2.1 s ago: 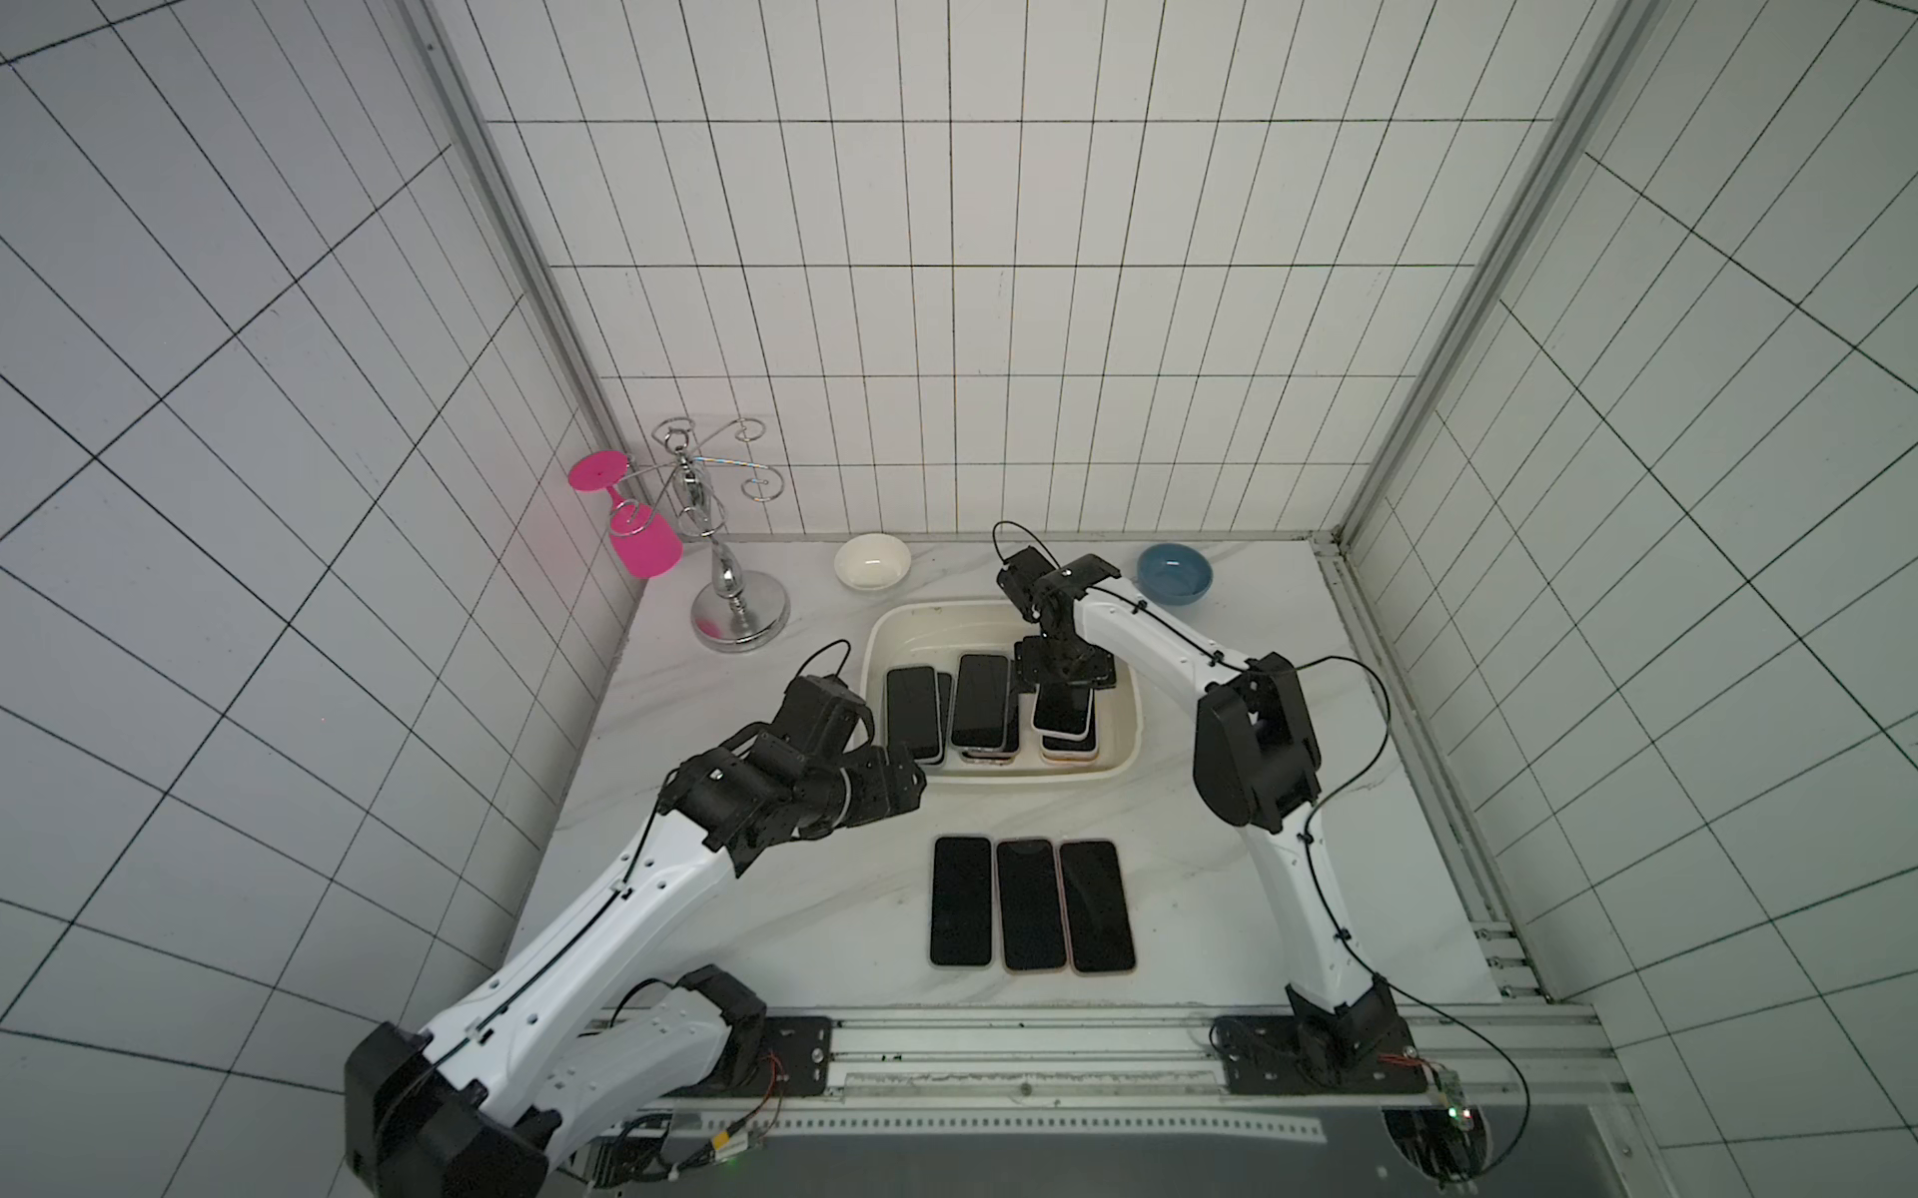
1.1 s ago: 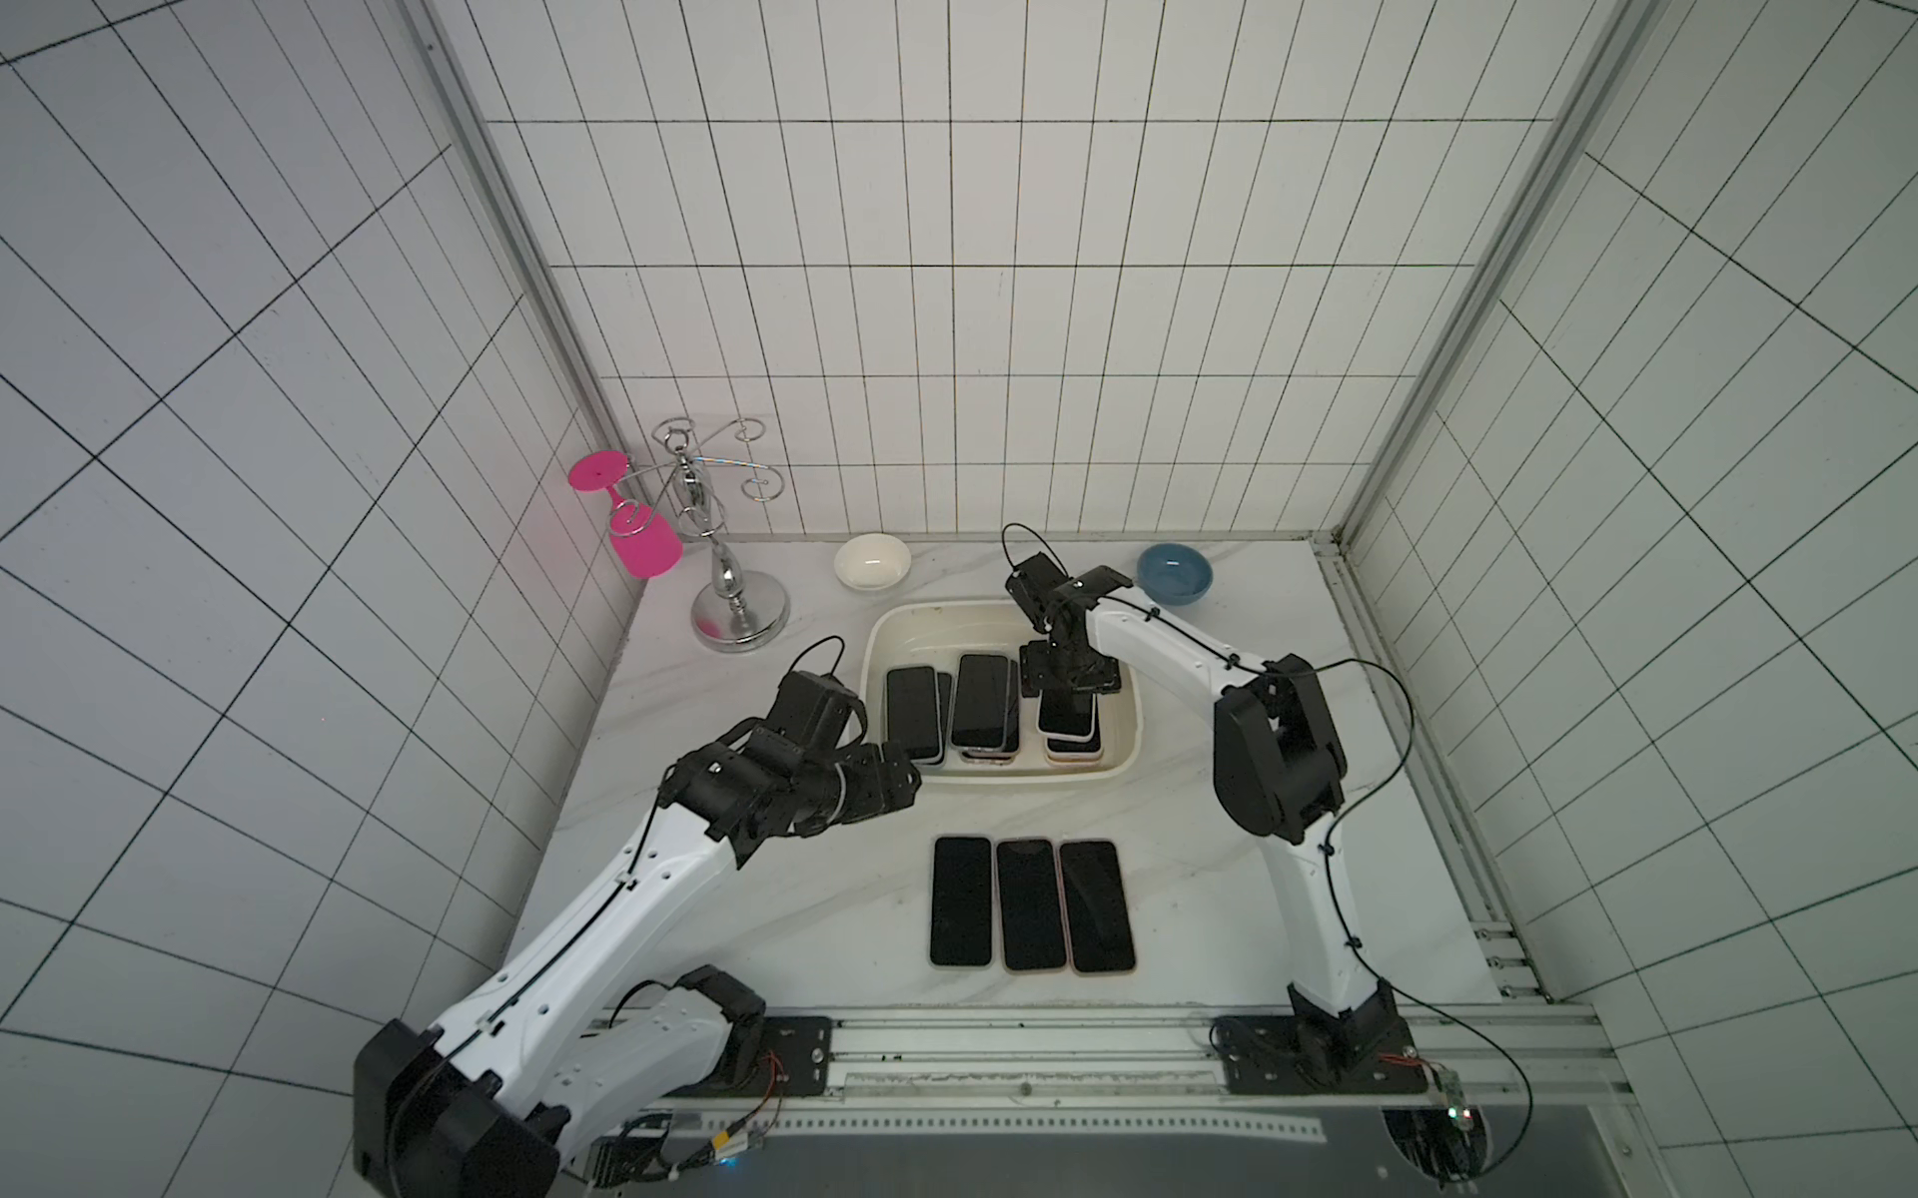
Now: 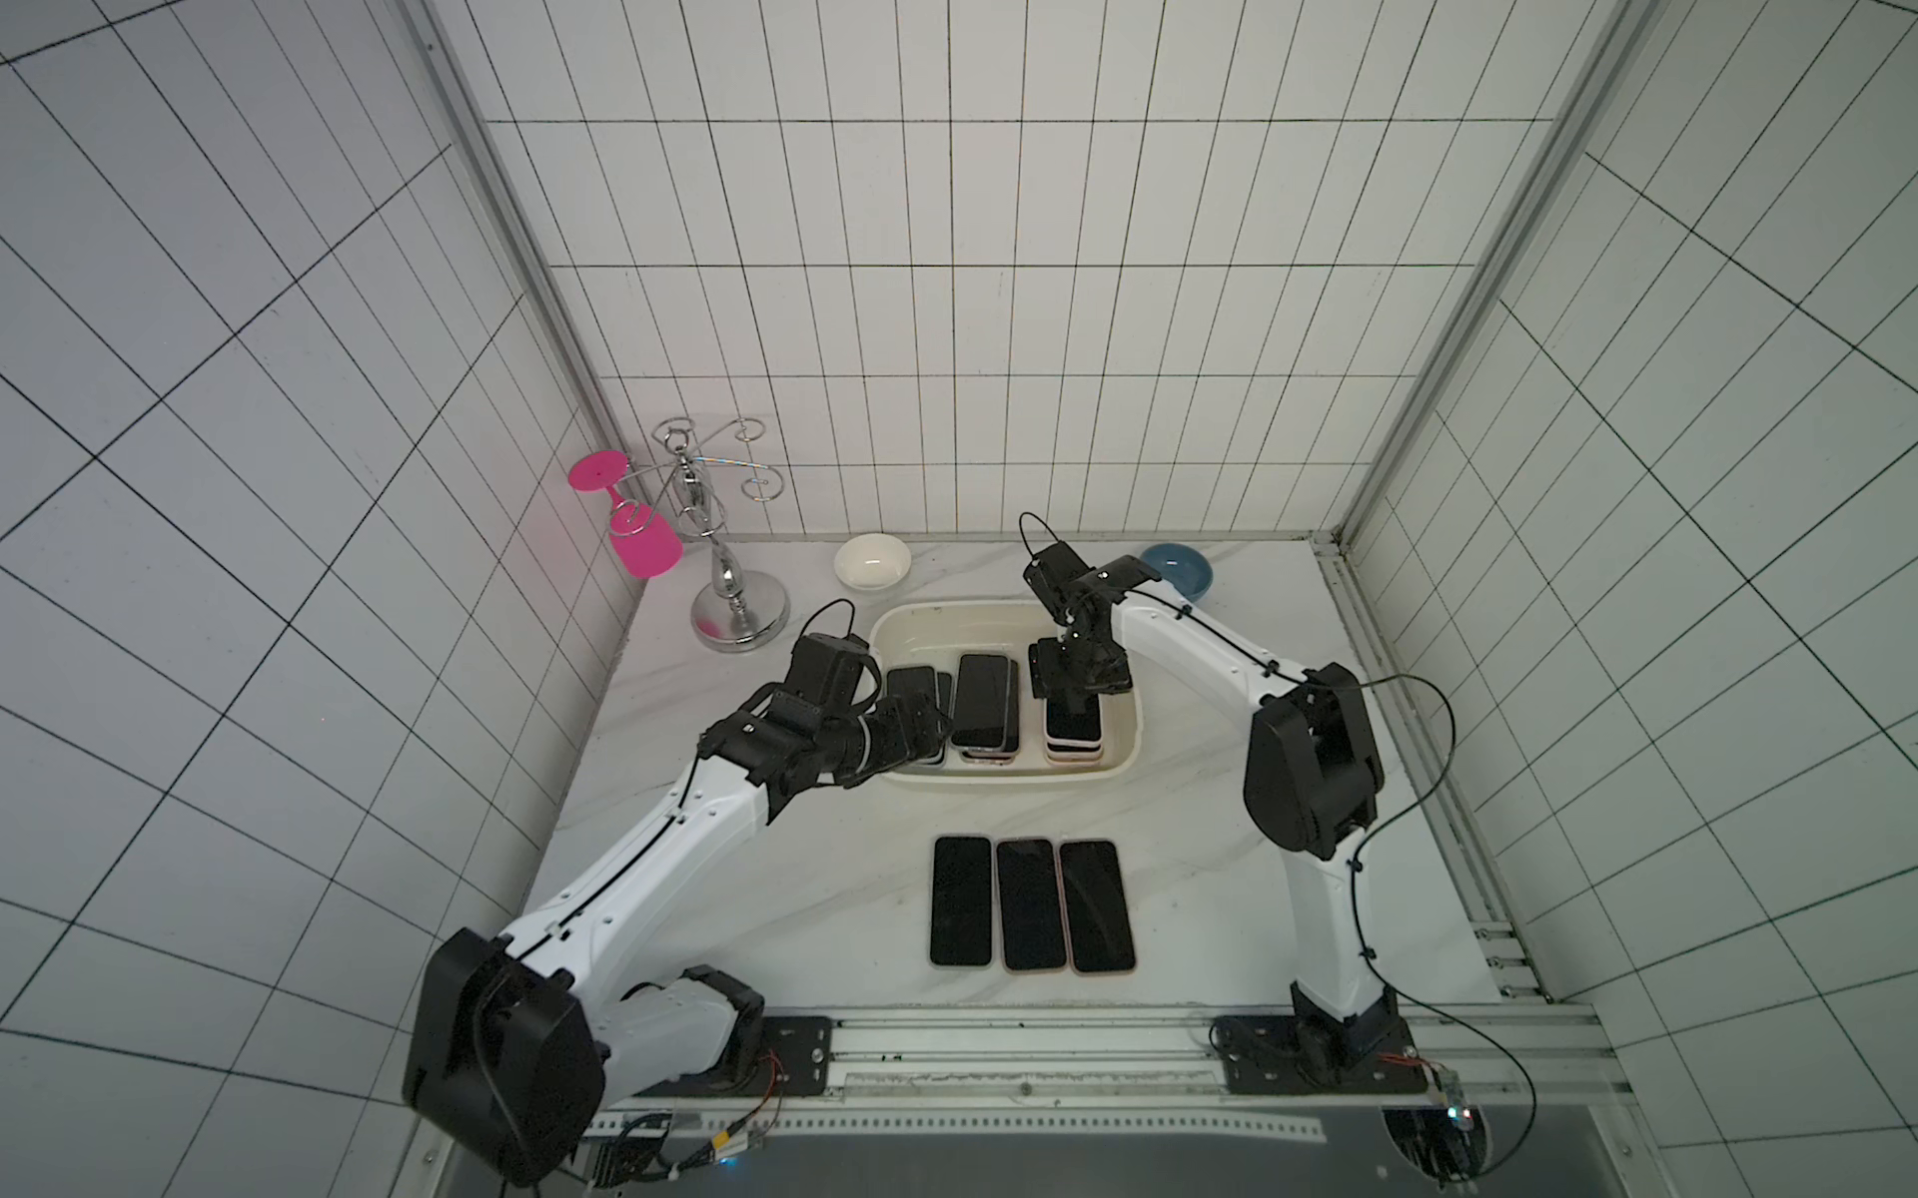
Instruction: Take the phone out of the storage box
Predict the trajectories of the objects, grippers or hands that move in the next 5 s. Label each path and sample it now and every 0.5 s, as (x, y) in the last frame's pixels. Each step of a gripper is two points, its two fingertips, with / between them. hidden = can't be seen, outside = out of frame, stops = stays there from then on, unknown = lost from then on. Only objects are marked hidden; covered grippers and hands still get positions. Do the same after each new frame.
black phone with pale case: (1073, 698) (1075, 704) (1073, 704) (1070, 707) (1070, 710) (1012, 771) (954, 832) (896, 893) stops
robot's left gripper: (893, 751)/(949, 725) (971, 701)/(1011, 665) (1010, 701)/(1043, 662) (1035, 681)/(1054, 656) (1048, 677)/(1052, 672) (1026, 666)/(1030, 661) (889, 760)/(896, 758) (891, 839)/(900, 838) (897, 847)/(905, 845) (906, 846)/(914, 845) (877, 851)/(913, 840)
robot's right gripper: (1046, 690)/(1101, 687) (1051, 700)/(1106, 694) (1045, 697)/(1100, 690) (1039, 700)/(1094, 694) (1033, 704)/(1086, 699) (1036, 684)/(1094, 681) (1068, 708)/(1125, 705) (1059, 718)/(1113, 716) (1061, 727)/(1114, 723) (1063, 740)/(1115, 737) (1063, 748)/(1116, 744)

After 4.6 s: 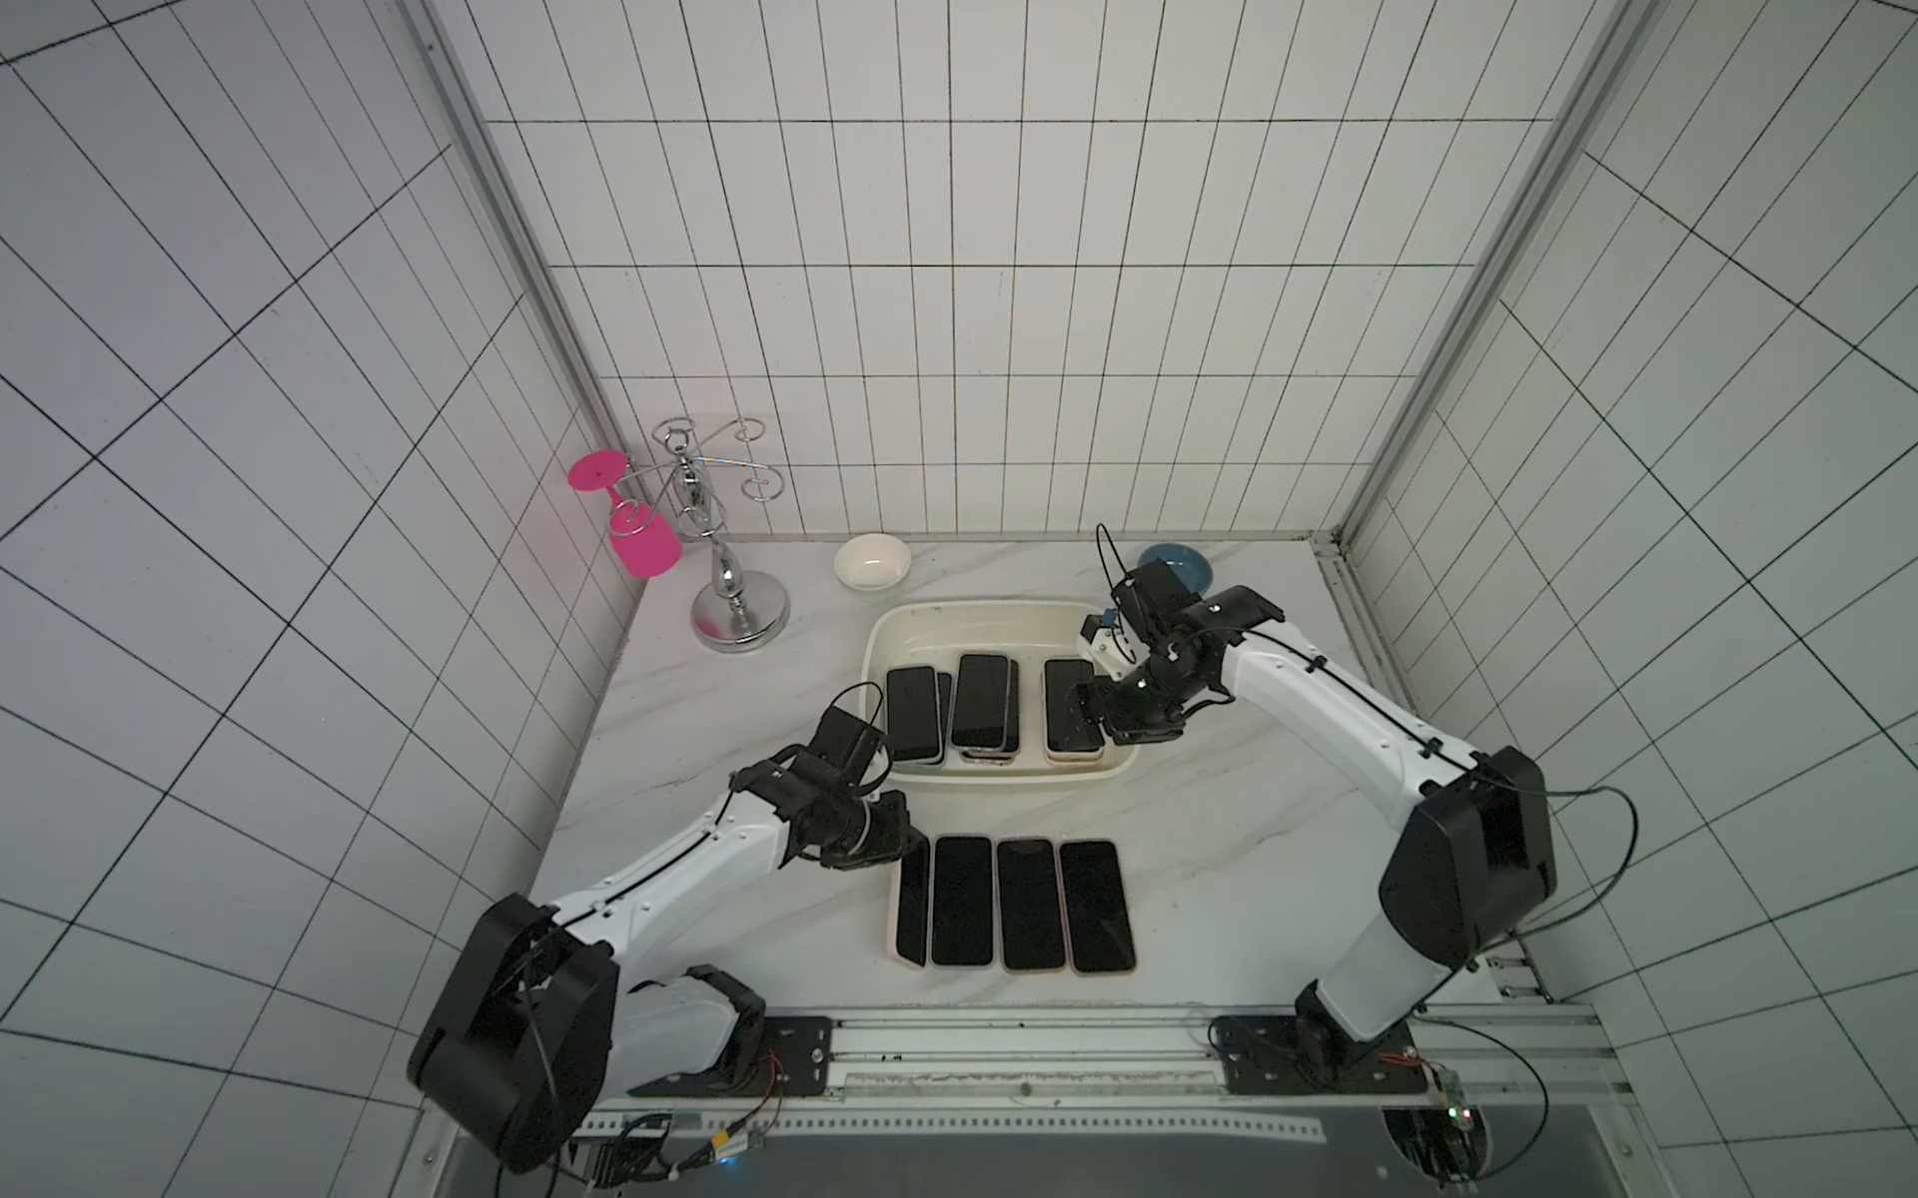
robot's left gripper: (906, 846)/(913, 845) (870, 853)/(908, 841) (858, 872)/(912, 847) (856, 880)/(907, 845) (858, 896)/(908, 859) (857, 893)/(905, 854) (850, 853)/(901, 818) (856, 773)/(904, 738) (944, 665)/(981, 631) (1007, 654)/(1036, 622) (1030, 642)/(1037, 634)
robot's right gripper: (1063, 743)/(1115, 739) (1063, 748)/(1116, 744) (1061, 729)/(1117, 724) (1060, 722)/(1121, 715) (1044, 719)/(1109, 712) (1045, 721)/(1105, 714) (1050, 719)/(1104, 713) (1050, 701)/(1105, 694) (1041, 680)/(1097, 676) (1031, 690)/(1084, 690) (1020, 698)/(1071, 699)

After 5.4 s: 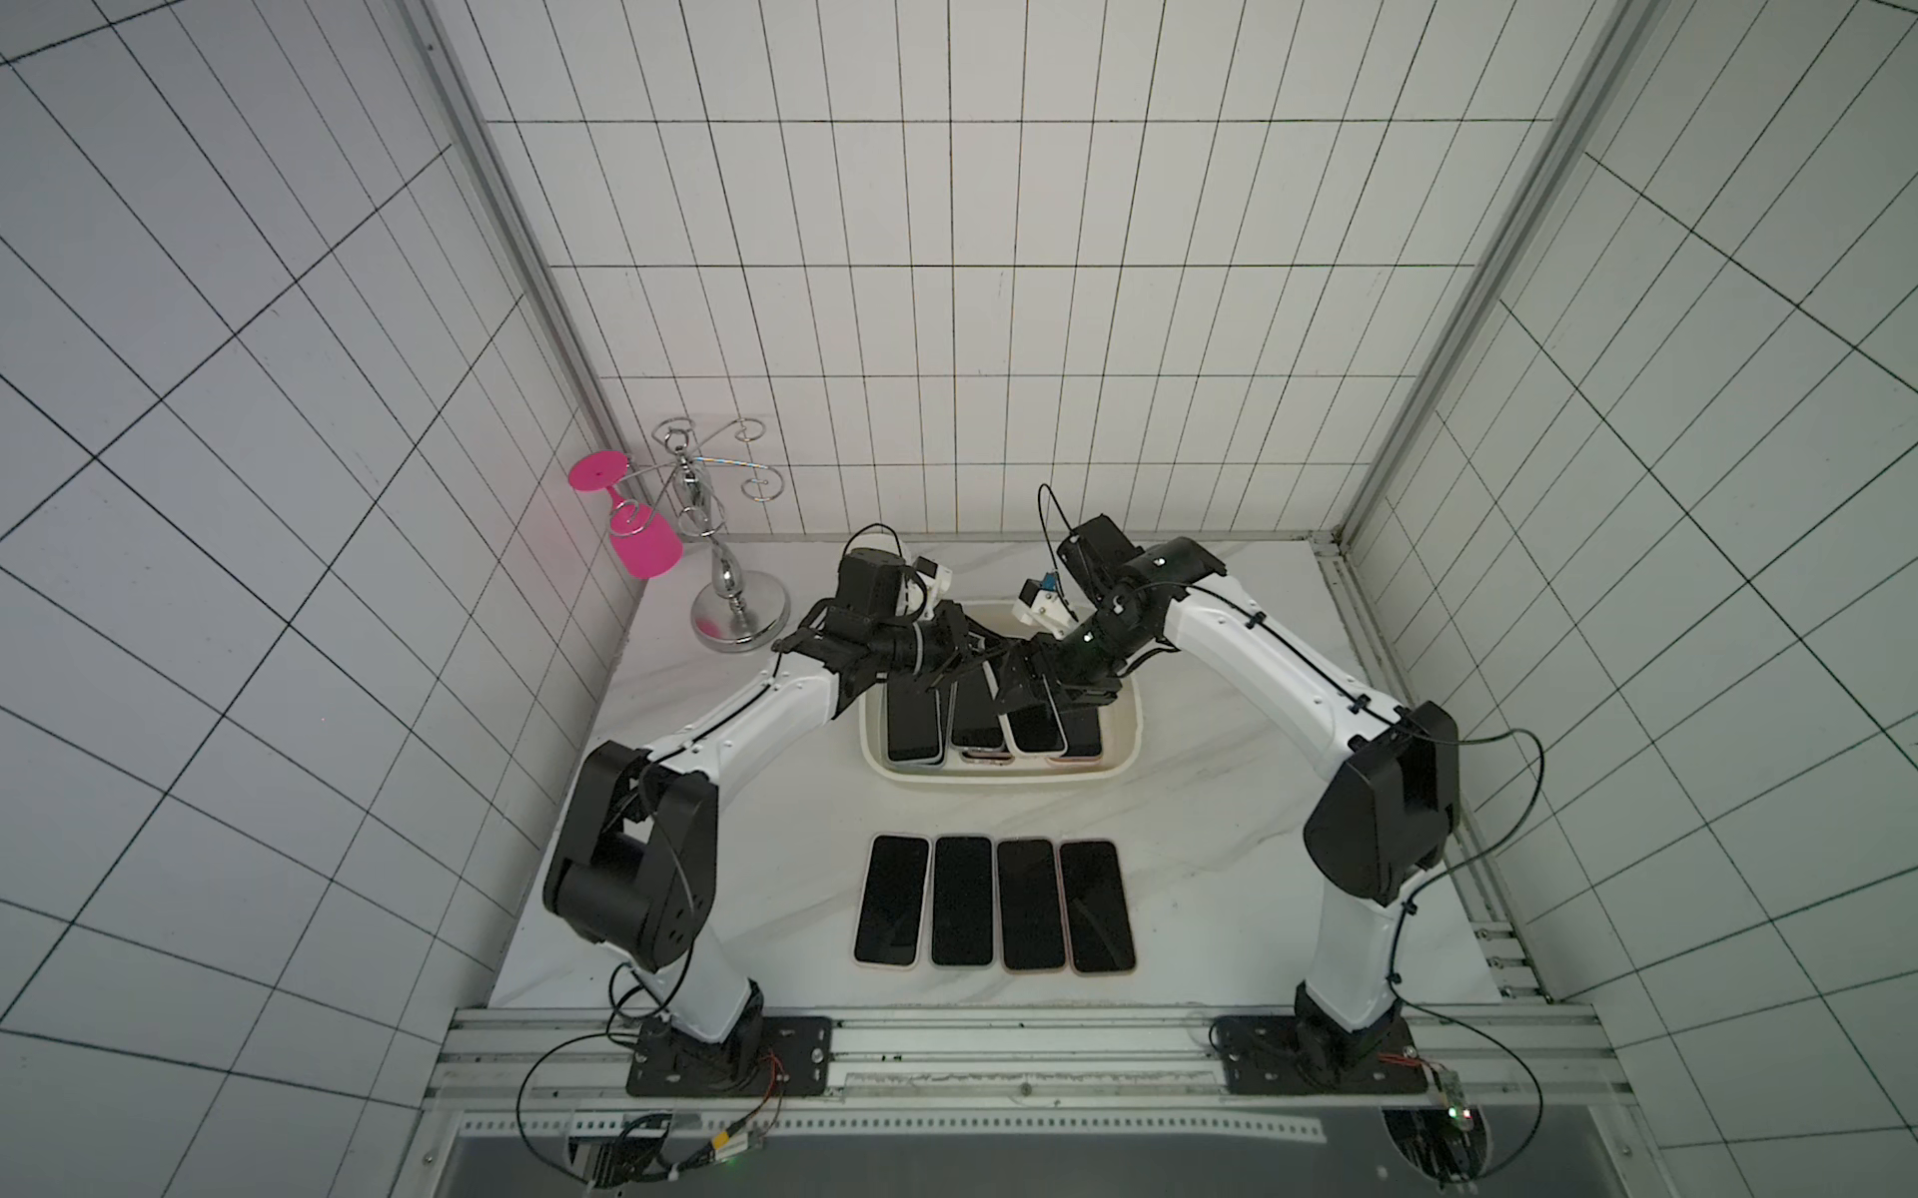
black phone with cream case: (1028, 704) (879, 776) (845, 850) (844, 875) (842, 896) (841, 896) (831, 896) (812, 898) (812, 898) (814, 898) (829, 898)
robot's left gripper: (1001, 649)/(1005, 644) (846, 741)/(856, 738) (845, 797)/(855, 797) (846, 838)/(856, 838) (843, 846)/(853, 846) (839, 852)/(855, 852) (812, 848)/(852, 846) (782, 865)/(845, 856) (743, 840)/(745, 840) (773, 893)/(773, 892) (799, 889)/(800, 888)

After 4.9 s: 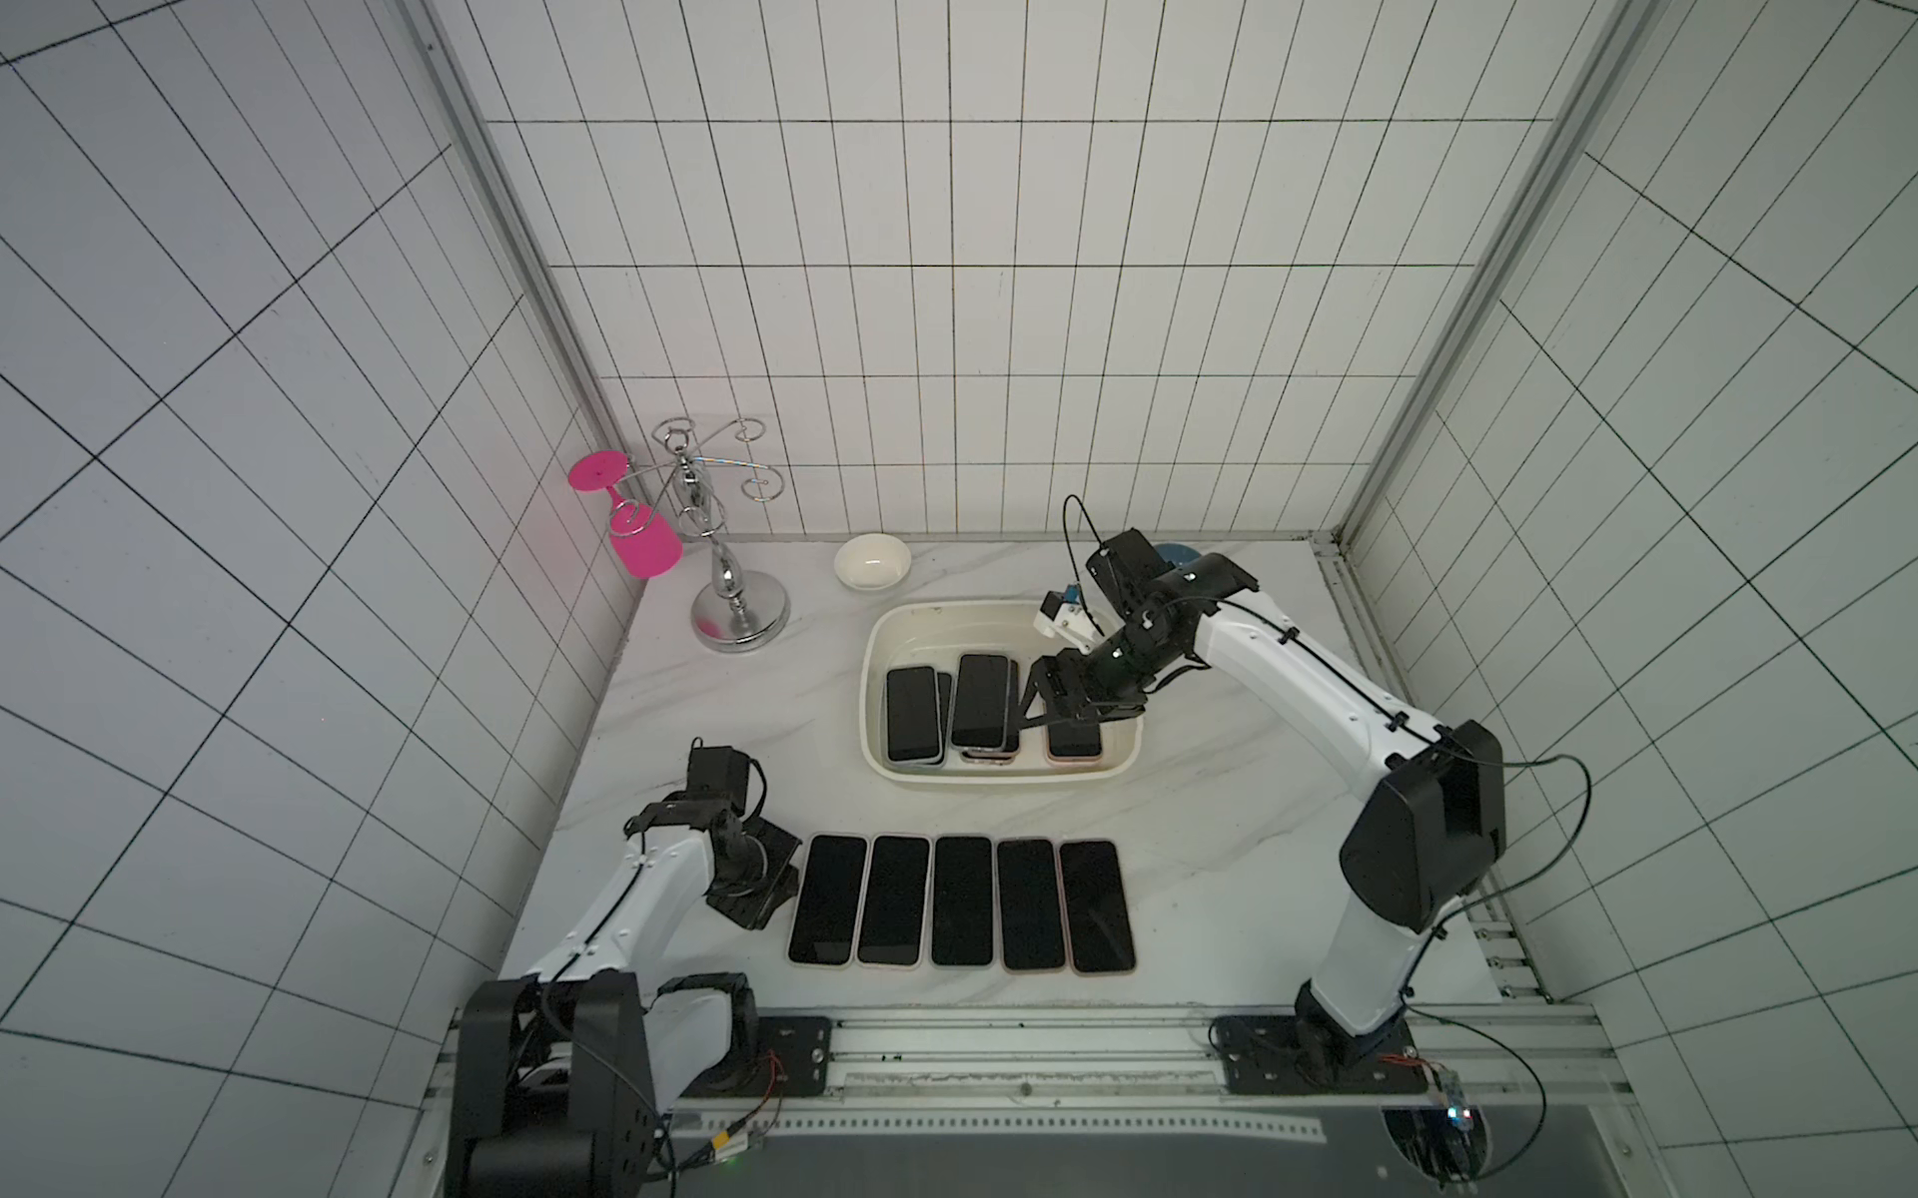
black phone with grey case: (983, 701) (983, 701) (983, 701) (983, 701) (983, 701) (981, 701) (981, 698) (989, 683) (990, 684) (994, 693) (1082, 751)
robot's left gripper: (796, 890)/(796, 889) (791, 903)/(808, 869) (773, 798)/(823, 736) (962, 644)/(1030, 636) (957, 689)/(1024, 694) (949, 702)/(1015, 708) (958, 707)/(1010, 711) (964, 677)/(1020, 682) (967, 682)/(1023, 687) (972, 691)/(1028, 695) (975, 688)/(1043, 688)
robot's right gripper: (1018, 724)/(1070, 722) (1020, 723)/(1074, 721) (1052, 689)/(1114, 692) (1126, 645)/(1190, 660) (1122, 661)/(1183, 678) (1118, 668)/(1179, 685) (1115, 669)/(1175, 686) (1069, 603)/(1103, 634) (1024, 626)/(1054, 654) (999, 659)/(1021, 681) (1021, 674)/(1025, 680)

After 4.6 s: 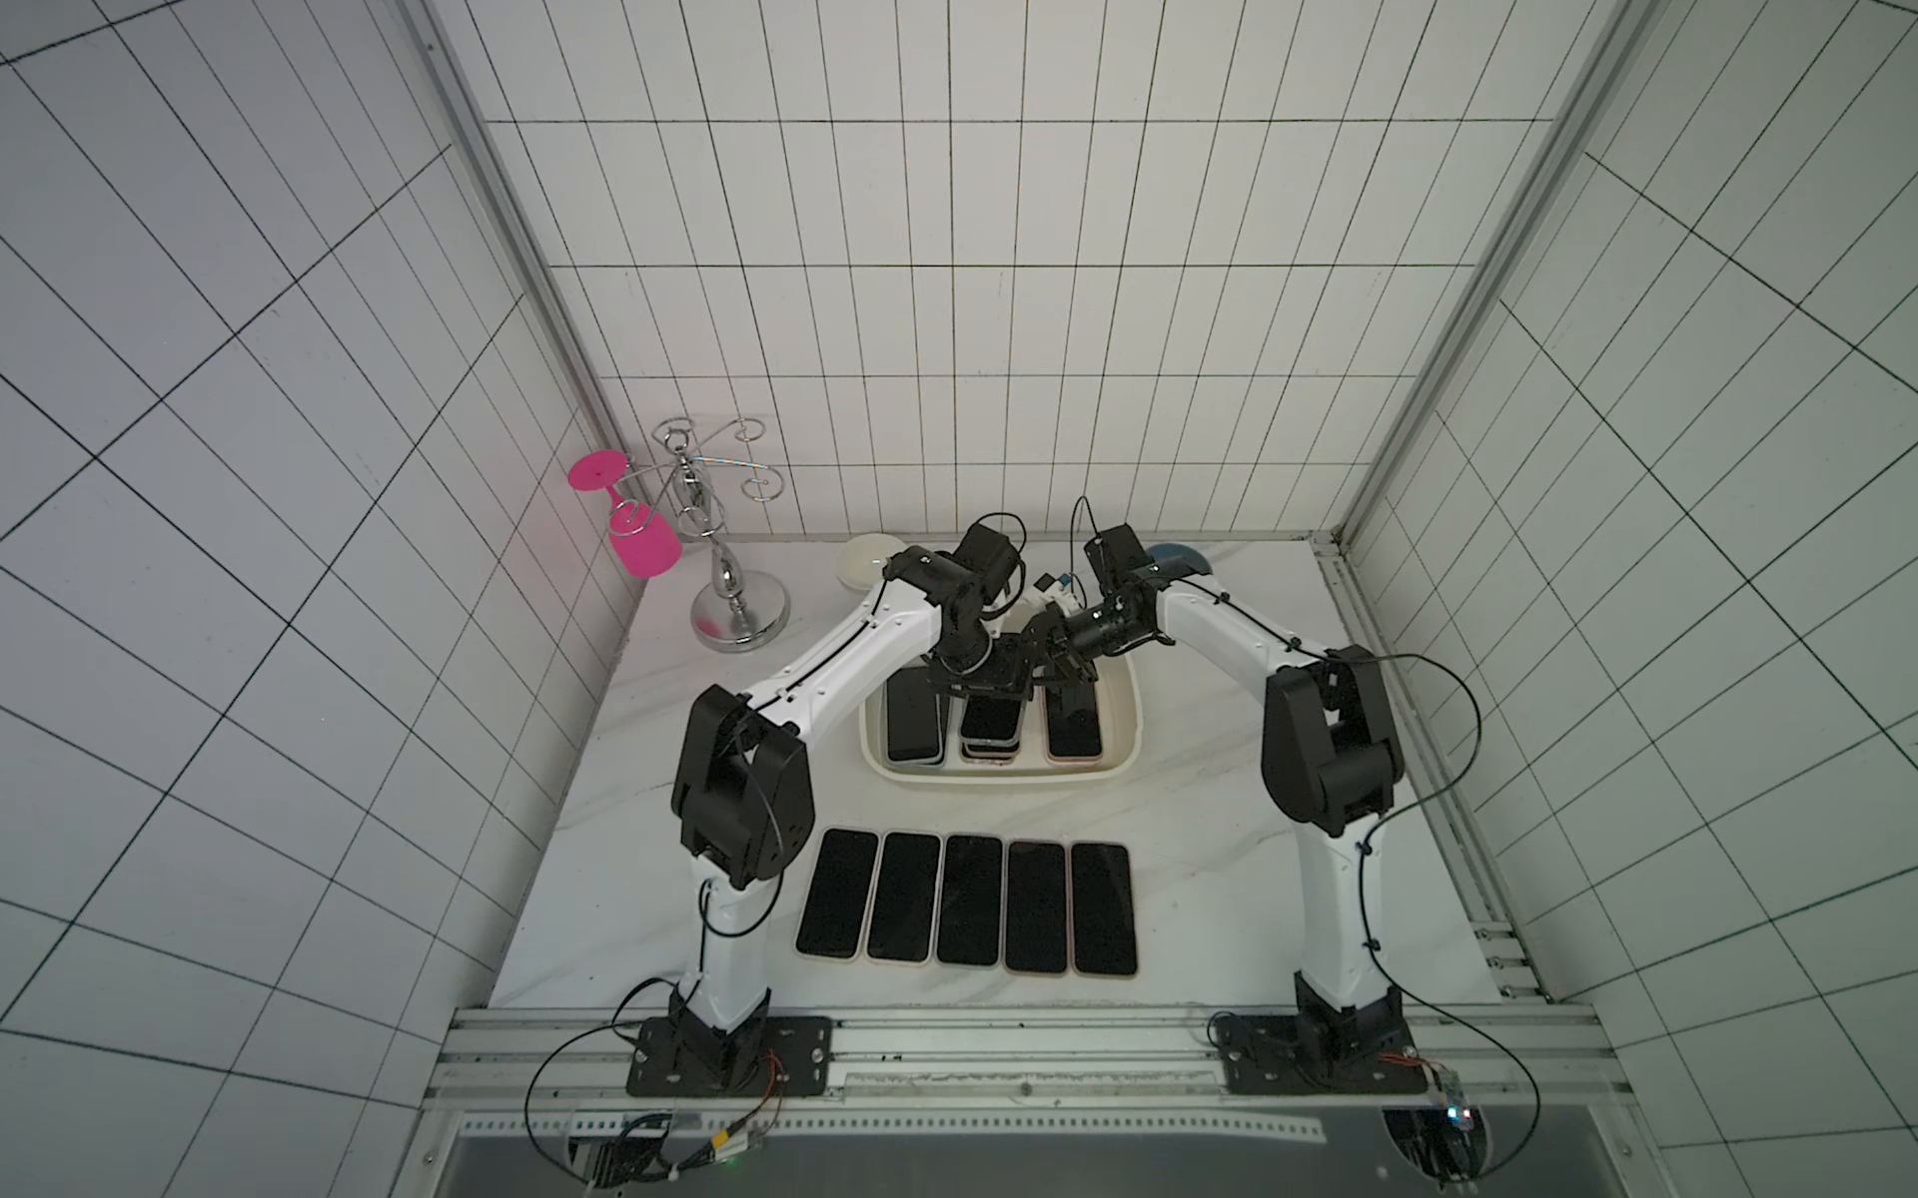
black phone with grey case: (995, 695) (1113, 772) (1179, 839) (1166, 893) (1157, 898) (1168, 904) stops
robot's left gripper: (974, 693)/(1030, 697) (957, 652)/(1025, 642) (935, 667)/(997, 649) (938, 677)/(1000, 658) (934, 680)/(996, 662) (927, 685)/(991, 667) (917, 691)/(982, 672) (949, 670)/(1019, 661) (957, 693)/(1024, 692) (964, 719)/(1028, 719) (969, 716)/(1019, 718)
robot's right gripper: (998, 666)/(1011, 679) (1064, 687)/(1070, 692) (1189, 841)/(1200, 843) (1154, 870)/(1165, 872) (1141, 879)/(1159, 884) (1145, 873)/(1190, 892) (1141, 868)/(1211, 910) (1162, 752)/(1235, 779) (1163, 734)/(1236, 757) stops

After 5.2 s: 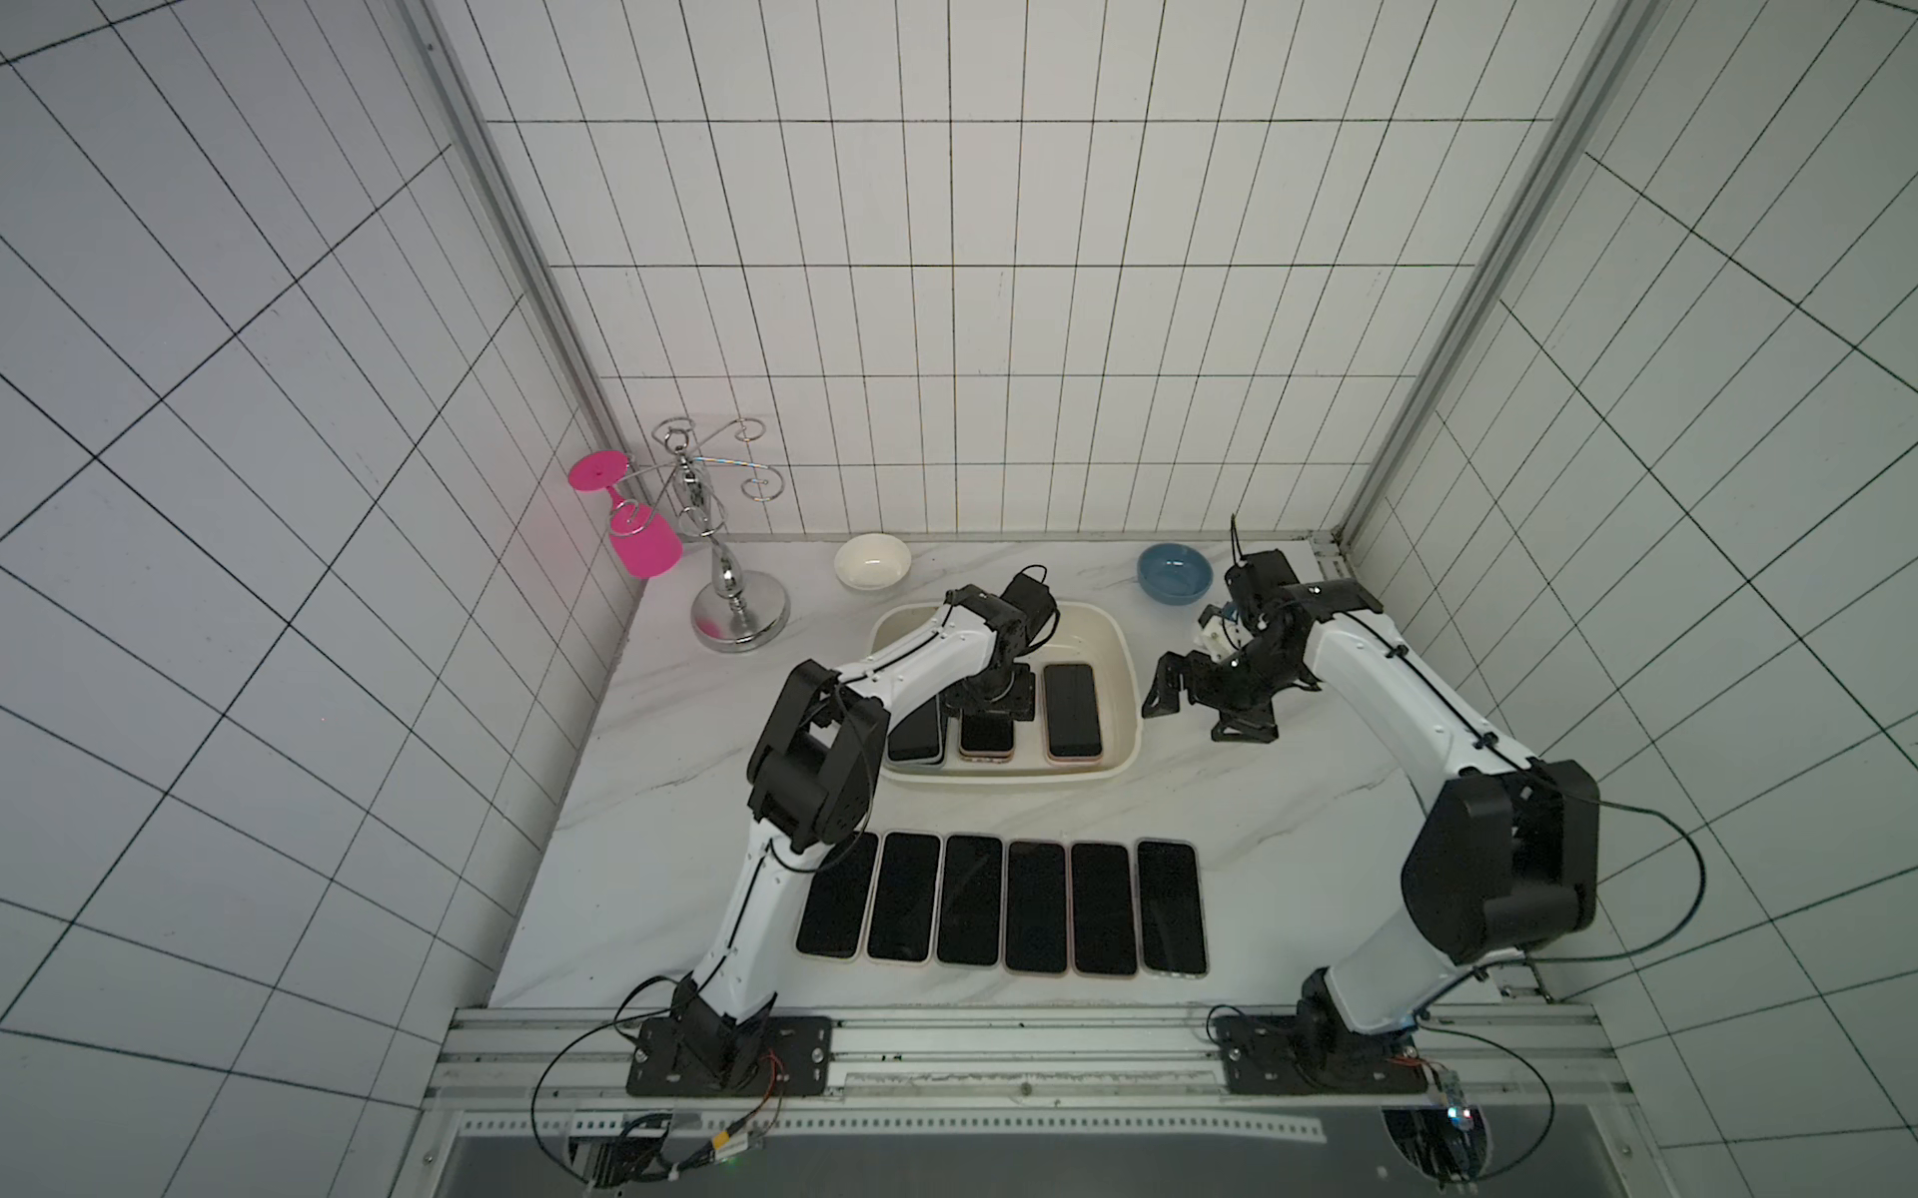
black phone with salmon case: (989, 707) (989, 689) (983, 698) (986, 707) (986, 707) (988, 694) (991, 688) (1002, 691) (1009, 694) (1038, 701) (1128, 770)
robot's left gripper: (964, 713)/(1016, 716) (966, 690)/(1022, 695) (961, 702)/(1014, 706) (963, 711)/(1014, 715) (961, 709)/(1016, 712) (962, 696)/(1015, 698) (967, 689)/(1020, 691) (978, 693)/(1032, 692) (987, 697)/(1042, 696) (996, 701)/(1050, 698) (952, 637)/(1013, 618)
robot's right gripper: (1145, 713)/(1213, 735) (1085, 623)/(1121, 652) (1067, 636)/(1102, 666) (1081, 651)/(1121, 681) (1083, 658)/(1123, 688) (1083, 658)/(1123, 689) (1078, 643)/(1115, 674) (1031, 656)/(1062, 683) (1016, 659)/(1037, 679) (1022, 682)/(1026, 688) (1147, 731)/(1155, 735)

